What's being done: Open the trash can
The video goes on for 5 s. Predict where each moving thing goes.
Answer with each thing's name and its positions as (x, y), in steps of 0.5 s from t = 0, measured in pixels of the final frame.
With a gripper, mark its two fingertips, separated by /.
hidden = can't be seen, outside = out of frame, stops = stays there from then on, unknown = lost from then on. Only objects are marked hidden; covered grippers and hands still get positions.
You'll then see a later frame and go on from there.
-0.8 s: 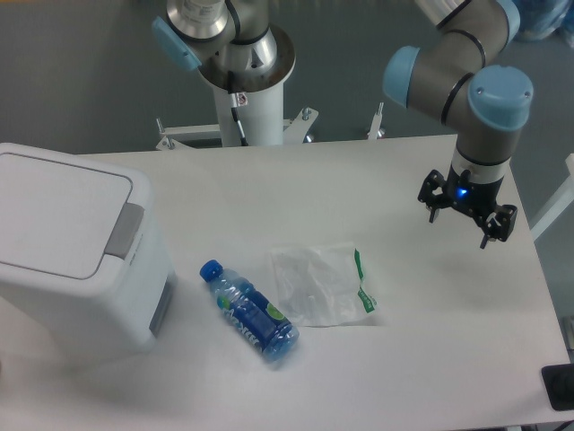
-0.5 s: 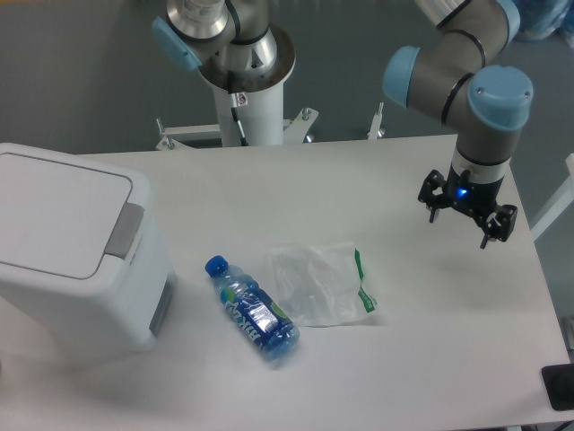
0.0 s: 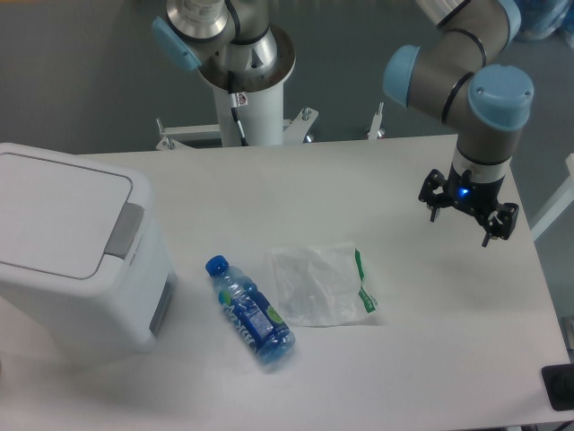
gripper: (483, 241)/(435, 218) (471, 242)/(424, 220) (449, 240)/(394, 225) (382, 243)/(322, 228) (317, 240)/(254, 218) (246, 236)/(178, 219) (208, 236)/(140, 221) (199, 237)/(133, 223) (202, 249)/(136, 236) (196, 250)/(131, 237) (197, 251)/(131, 238)

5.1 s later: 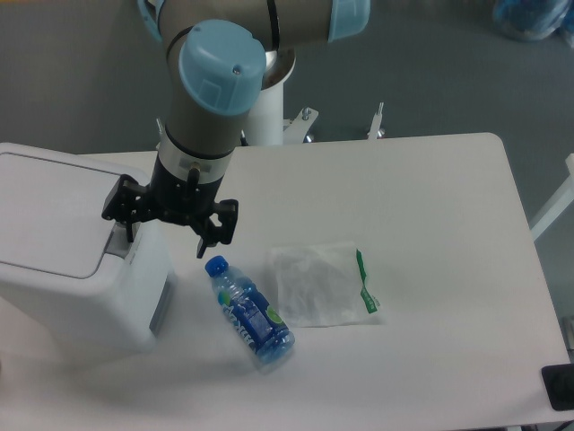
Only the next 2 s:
white trash can lid: (54, 214) (22, 183) (4, 166) stops
gripper: (197, 252)/(132, 239) (197, 253)/(132, 240) (198, 253)/(132, 239) (258, 262)/(192, 252) (352, 248)/(294, 239)

